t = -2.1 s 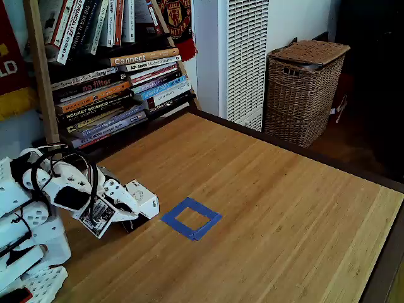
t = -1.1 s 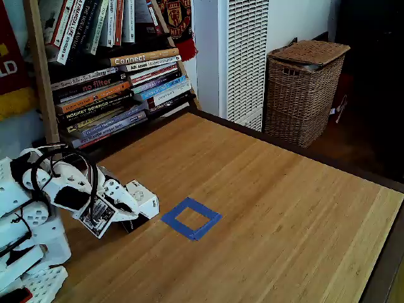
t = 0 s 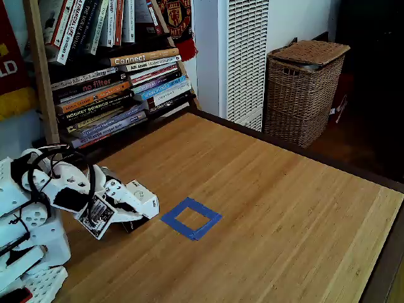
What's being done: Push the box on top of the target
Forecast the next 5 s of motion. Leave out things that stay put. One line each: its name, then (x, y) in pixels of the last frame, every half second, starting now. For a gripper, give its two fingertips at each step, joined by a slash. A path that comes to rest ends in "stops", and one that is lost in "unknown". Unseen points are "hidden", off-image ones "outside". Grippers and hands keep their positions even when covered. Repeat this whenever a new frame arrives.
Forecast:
gripper: (141, 221)/(141, 220) (149, 223)/(149, 223) (149, 226)/(149, 225) (143, 222)/(143, 222) (125, 222)/(125, 222) (123, 232)/(123, 232) (127, 230)/(127, 230) (126, 226)/(126, 225) (119, 231)/(118, 231) (110, 229)/(110, 228) (117, 217)/(117, 217)

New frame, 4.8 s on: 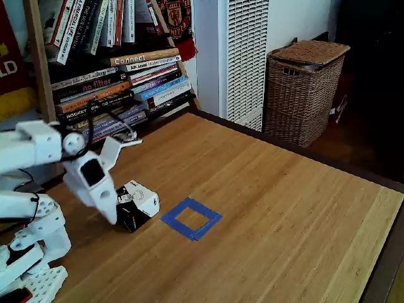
black and white box: (136, 206) (143, 200) (151, 195) (153, 194) stops
gripper: (114, 222)/(113, 222) (121, 212)/(121, 212) (134, 206)/(134, 206) (144, 209)/(143, 209) (148, 212)/(148, 212) (150, 211)/(150, 210) (149, 212)/(149, 212) (149, 194)/(149, 193) (143, 171)/(143, 171) (133, 156)/(133, 155) (134, 160)/(134, 160)

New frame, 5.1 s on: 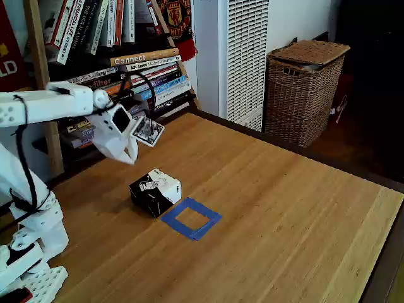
black and white box: (156, 193) (158, 194) (160, 195) (163, 197) (169, 199) (175, 201) (179, 202) (179, 202) (183, 204) stops
gripper: (135, 161)/(135, 161) (142, 178)/(142, 178) (144, 181)/(144, 181) (152, 184)/(152, 183) (160, 189)/(160, 189) (166, 192)/(166, 192) (165, 189)/(165, 189) (173, 183)/(173, 183) (177, 185)/(177, 184) (171, 187)/(171, 187) (168, 195)/(168, 195)

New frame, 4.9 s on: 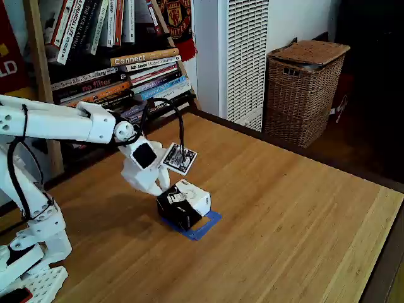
black and white box: (184, 205) (185, 206) (189, 207) (192, 209) (193, 209) stops
gripper: (168, 194)/(168, 194) (171, 196)/(171, 196) (176, 198)/(176, 198) (181, 194)/(181, 194) (186, 189)/(187, 189) (190, 187)/(190, 187) (189, 185)/(189, 185) (180, 163)/(181, 162) (158, 156)/(158, 156) (142, 180)/(142, 179) (132, 197)/(132, 197)

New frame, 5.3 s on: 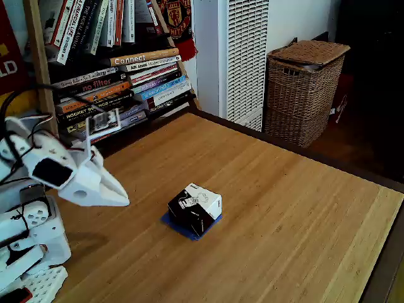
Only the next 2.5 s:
gripper: (129, 203)/(129, 202) (123, 204)/(123, 204) (123, 214)/(123, 214) (123, 224)/(123, 224) (120, 226)/(120, 225) (120, 226)/(120, 225)

